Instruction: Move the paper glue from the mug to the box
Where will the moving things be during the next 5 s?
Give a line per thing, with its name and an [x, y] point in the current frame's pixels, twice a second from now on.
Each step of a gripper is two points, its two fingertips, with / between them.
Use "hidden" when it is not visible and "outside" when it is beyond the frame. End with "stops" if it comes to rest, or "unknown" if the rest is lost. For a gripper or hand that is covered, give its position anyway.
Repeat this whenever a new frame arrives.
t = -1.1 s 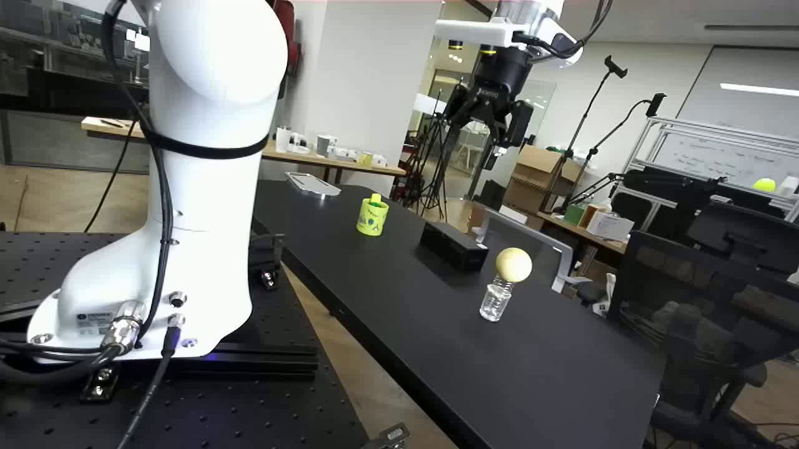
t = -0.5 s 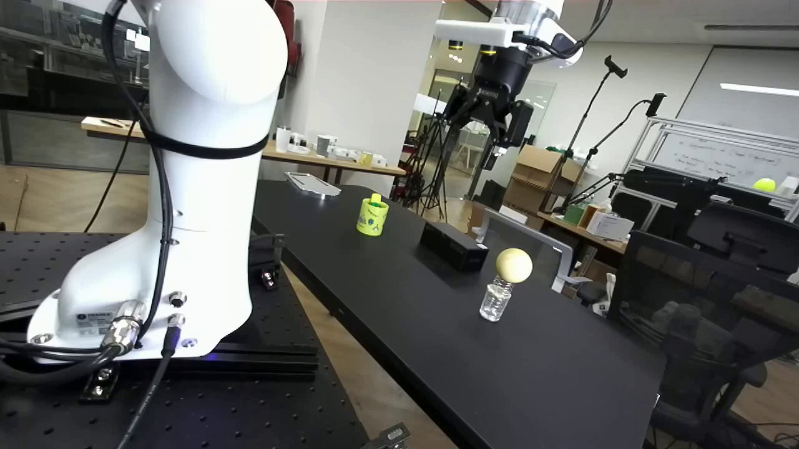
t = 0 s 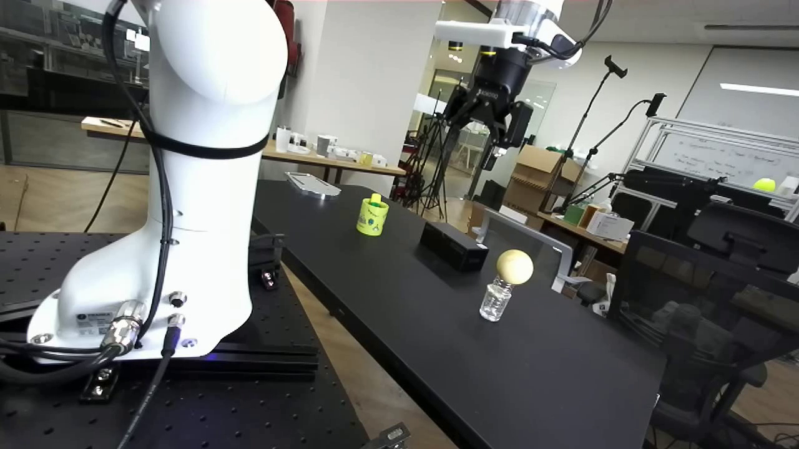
gripper: [487, 168]/[451, 151] [488, 174]/[453, 161] [463, 168]/[428, 158] [427, 159]/[394, 151] [413, 155]/[380, 147] [413, 156]/[380, 148] [417, 167]/[386, 161] [408, 176]/[381, 170] [401, 181]/[376, 178] [394, 186]/[370, 183] [392, 191]/[369, 187]

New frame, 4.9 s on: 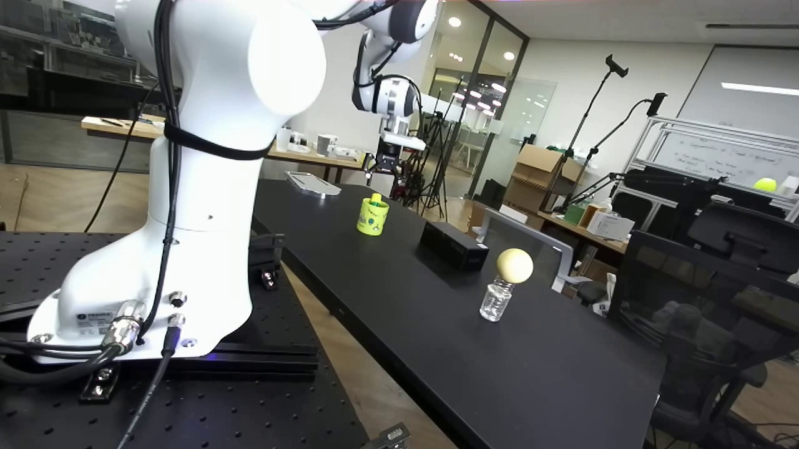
green and yellow glue stick: [372, 212] [372, 212] [372, 212] [374, 212] [392, 193] [418, 177] [447, 180] [465, 195] [467, 208] [465, 218] [464, 222]
gripper: [393, 190]/[370, 186] [389, 195]/[365, 190] [386, 202]/[371, 199] [383, 200]/[374, 198] [397, 184]/[388, 182] [423, 163]/[414, 162] [457, 165]/[447, 164] [476, 182]/[466, 181] [476, 194]/[465, 193] [475, 204]/[464, 202] [477, 209]/[466, 206]

